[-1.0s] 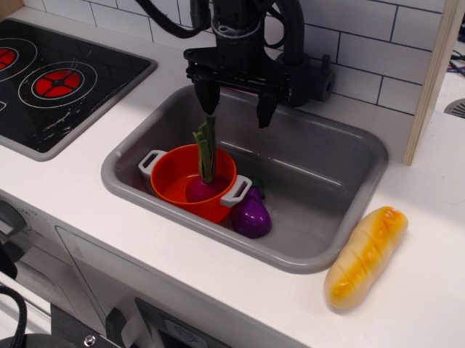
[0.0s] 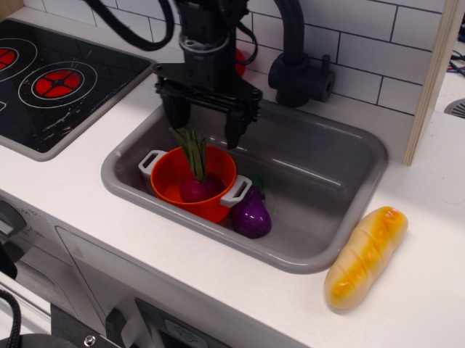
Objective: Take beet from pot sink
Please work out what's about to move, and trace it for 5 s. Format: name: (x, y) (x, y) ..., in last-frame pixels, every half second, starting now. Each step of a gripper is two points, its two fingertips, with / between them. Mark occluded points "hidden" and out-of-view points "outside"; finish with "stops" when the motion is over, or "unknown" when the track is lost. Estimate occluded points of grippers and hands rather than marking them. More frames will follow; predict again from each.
purple beet with green leaves: (198, 174) (195, 175) (198, 174) (197, 155) (190, 120) (231, 116) (269, 138) (288, 164) (288, 178) stops
black two-finger gripper: (179, 132)/(231, 148) (167, 156)/(215, 172) (182, 165)/(208, 173) (181, 143)/(197, 147) (169, 108)/(184, 110) (214, 104)/(229, 105) (255, 130)/(270, 132) (276, 156)/(294, 158) (270, 160)/(309, 163) (259, 149)/(318, 155) (257, 147)/(320, 153)

